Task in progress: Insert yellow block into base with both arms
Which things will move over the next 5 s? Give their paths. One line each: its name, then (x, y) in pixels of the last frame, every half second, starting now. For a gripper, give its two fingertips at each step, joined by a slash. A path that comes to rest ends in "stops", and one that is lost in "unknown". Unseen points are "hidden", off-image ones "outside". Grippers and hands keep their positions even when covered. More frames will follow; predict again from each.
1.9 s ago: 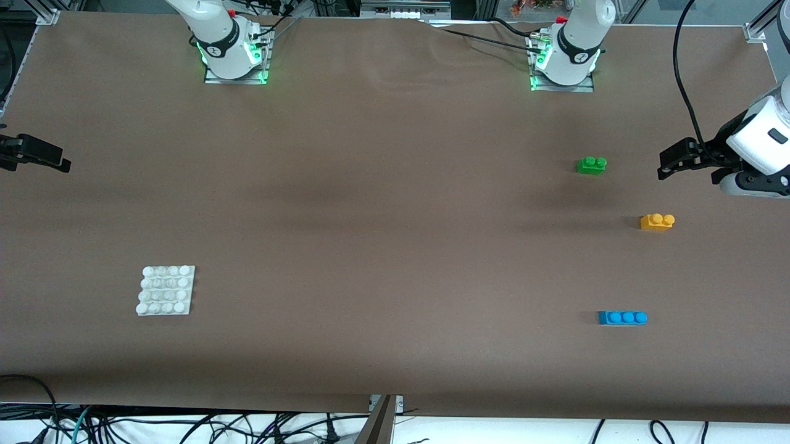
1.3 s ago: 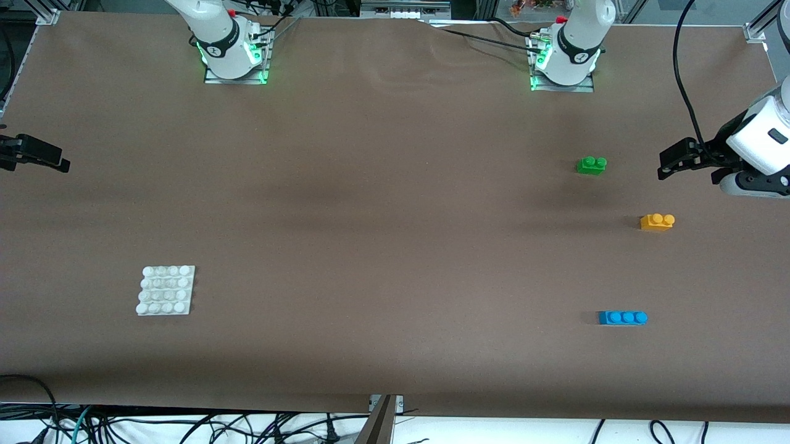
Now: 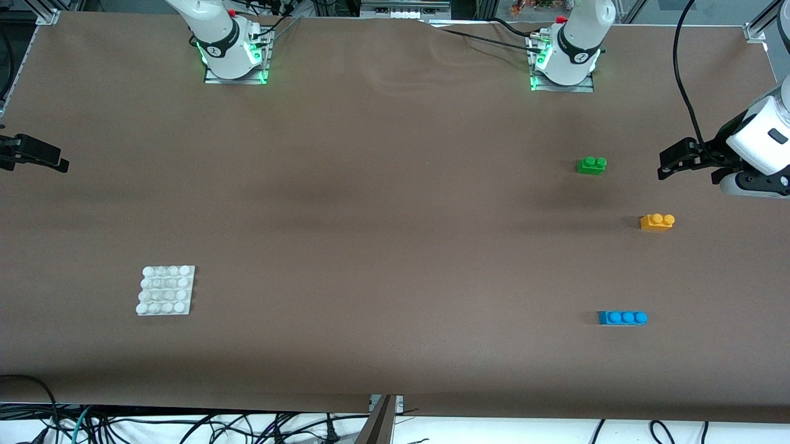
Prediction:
robot's right gripper: (16, 165)/(65, 167) (15, 165)/(64, 167) (15, 165)/(64, 167) (16, 165)/(65, 167) (16, 166)/(65, 167) (16, 166)/(65, 167) (16, 166)/(65, 168) (16, 166)/(65, 168) (16, 166)/(65, 168) (21, 178)/(70, 181) (73, 227)/(114, 228)

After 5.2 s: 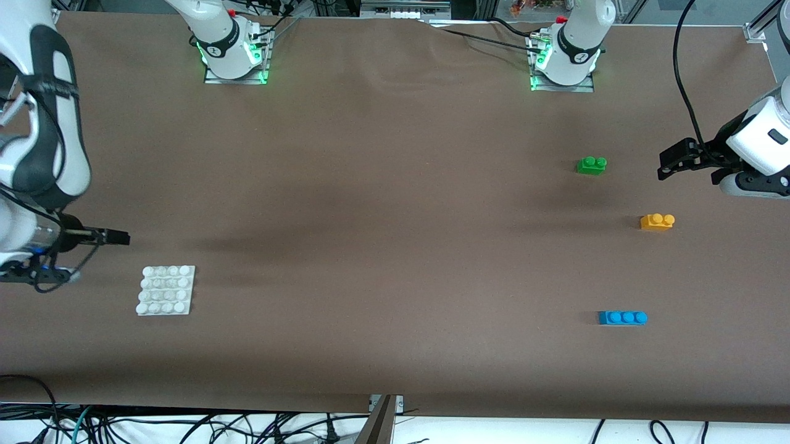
white studded base plate: (165, 290) (165, 290) (165, 290) (165, 290) (166, 290) (177, 291) (207, 293) (257, 287) (311, 272) (355, 251) (379, 236)
robot's right gripper: (88, 239)/(127, 241) (123, 265)/(157, 266) (131, 275)/(164, 276) (132, 280)/(165, 280) (135, 282)/(169, 282) (149, 286)/(183, 286) (180, 290)/(213, 287) (230, 285)/(262, 284) (290, 268)/(322, 266) (331, 247)/(362, 247) (361, 229)/(392, 229)

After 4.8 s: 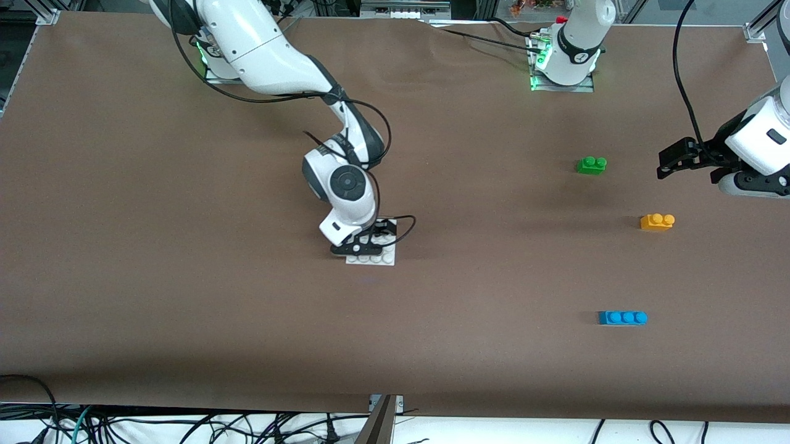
white studded base plate: (370, 242) (390, 230) stops
robot's left gripper: (660, 174)/(710, 177) (660, 173)/(710, 177) (660, 173)/(710, 177) (667, 183)/(714, 185) (679, 205)/(720, 204) (668, 228)/(705, 232) (651, 225)/(685, 229) (650, 218)/(684, 223) (647, 215)/(680, 220) (652, 218)/(674, 221) (650, 222)/(674, 227)
robot's right gripper: (348, 237)/(379, 237) (370, 224)/(401, 223) (362, 226)/(395, 225) (284, 234)/(325, 232) (142, 233)/(190, 235) (67, 220)/(118, 227) outside/(46, 183) (7, 153)/(57, 158) (13, 152)/(64, 155) (18, 153)/(69, 155) (20, 154)/(71, 156)

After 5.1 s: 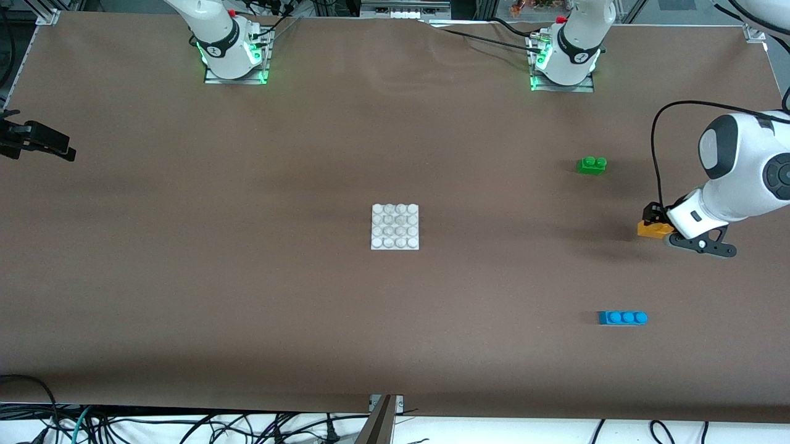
yellow block: (654, 228) (584, 222) (520, 223) (456, 224) (415, 223) (407, 221) (398, 218) stops
robot's left gripper: (648, 222)/(672, 227) (573, 214)/(600, 221) (456, 204)/(481, 209) (402, 207)/(425, 213) (392, 218)/(413, 223) (386, 216)/(408, 220) (383, 210)/(405, 214) (384, 209)/(406, 213) (385, 209)/(406, 213) (385, 210)/(406, 213) (383, 210)/(416, 214)

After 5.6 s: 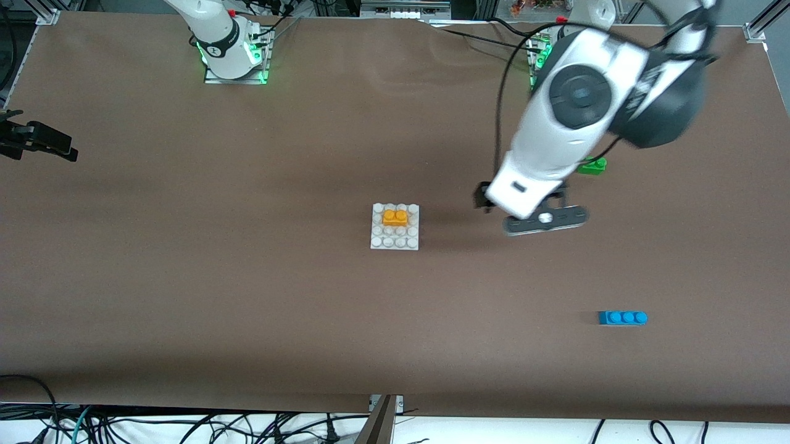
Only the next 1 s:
robot's left gripper: (489, 207)/(534, 200) (603, 179)/(652, 177) (641, 163)/(690, 166)

